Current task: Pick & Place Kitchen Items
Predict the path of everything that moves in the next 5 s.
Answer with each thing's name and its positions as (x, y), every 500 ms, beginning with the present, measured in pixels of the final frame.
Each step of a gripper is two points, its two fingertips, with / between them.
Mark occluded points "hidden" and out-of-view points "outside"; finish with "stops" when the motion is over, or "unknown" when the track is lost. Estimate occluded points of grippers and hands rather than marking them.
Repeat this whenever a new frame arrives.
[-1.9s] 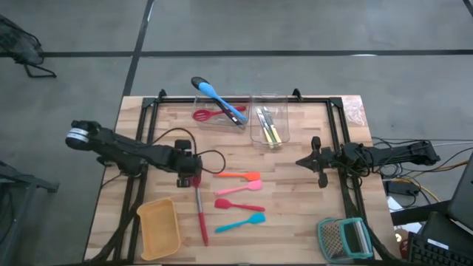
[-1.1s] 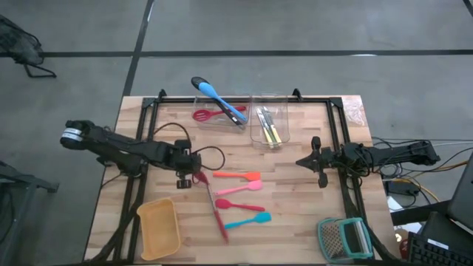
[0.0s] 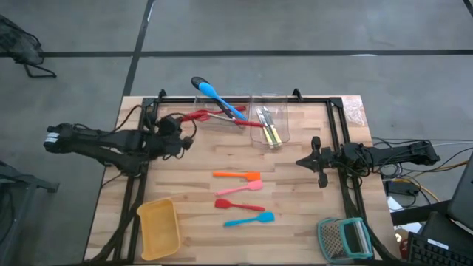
red serving spoon with metal shaft: (222, 120) (224, 106) (222, 98) (216, 97) (214, 101) (213, 104) (211, 107) stops
robot's left gripper: (180, 116)/(180, 116) (182, 104)/(183, 104) (188, 105)/(189, 105) (174, 102)/(175, 102) (176, 107)/(177, 107) (179, 109)/(182, 110) (185, 107)/(190, 111) (220, 144)/(221, 151) (237, 161)/(237, 169) (252, 165)/(251, 175) (252, 169)/(251, 179)

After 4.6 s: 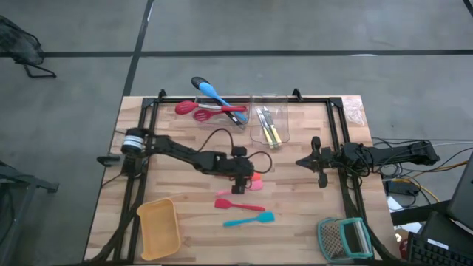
robot's left gripper: (253, 166)/(253, 176) (252, 169)/(251, 179) (250, 170)/(250, 180) (250, 174)/(249, 178) (248, 180)/(248, 180) (254, 173)/(254, 180) (258, 178)/(258, 190) (258, 178)/(257, 191) (257, 180)/(256, 192) (257, 182)/(256, 193) (249, 188)/(249, 189)

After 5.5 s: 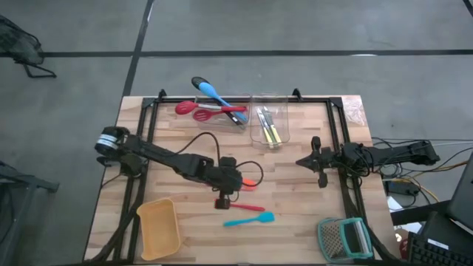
small pink spatula: (229, 185) (191, 201) hidden hidden hidden hidden (159, 219) stops
robot's left gripper: (239, 187)/(239, 188) (204, 201)/(204, 202) (169, 221)/(168, 223) (161, 231)/(160, 233) (164, 230)/(163, 233) (169, 228)/(166, 237) (201, 214)/(200, 223) (223, 202)/(222, 210) (225, 198)/(224, 208) stops

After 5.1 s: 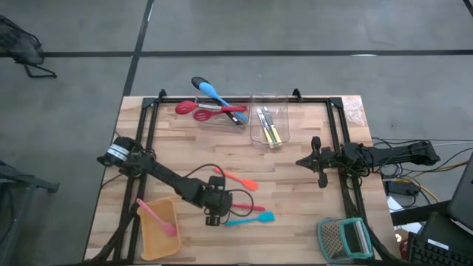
small red spatula: (237, 205) (239, 203) (239, 203) (239, 203) (239, 203) (225, 208) (211, 214) (177, 224) (163, 226) (164, 221) (162, 221)
robot's left gripper: (227, 201)/(226, 208) (227, 201)/(227, 203) (227, 201)/(227, 203) (227, 201)/(227, 203) (226, 201)/(226, 203) (215, 200)/(215, 202) (195, 208)/(194, 210) (156, 221)/(156, 223) (143, 223)/(142, 225) (147, 217)/(146, 221) (153, 214)/(152, 221)

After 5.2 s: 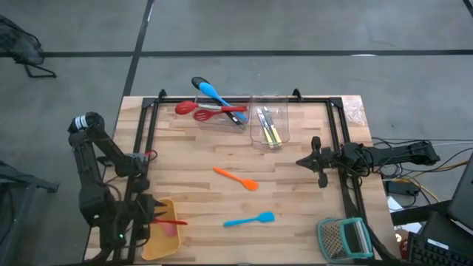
robot's left gripper: (165, 207)/(165, 213) (182, 203)/(182, 209) (180, 220)/(180, 226) (189, 218)/(188, 225) (208, 206)/(208, 212) (229, 189)/(229, 196) (245, 184)/(244, 195) (256, 178)/(254, 188) (252, 178)/(251, 188) (252, 182)/(251, 185) (252, 185)/(252, 185)

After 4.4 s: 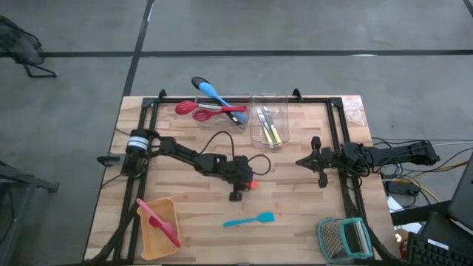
small orange spatula: (237, 179) (237, 179) (237, 179) (237, 179) (237, 179) (237, 180) (236, 182) (234, 184) (216, 194) (193, 206) (175, 216)
robot's left gripper: (252, 181)/(251, 186) (252, 185)/(252, 185) (252, 186)/(252, 186) (250, 191)/(250, 191) (256, 184)/(255, 188) (254, 175)/(253, 188) (253, 178)/(252, 185) (251, 185)/(251, 185) (245, 192)/(245, 192) (226, 208)/(226, 208) (185, 229)/(185, 229)

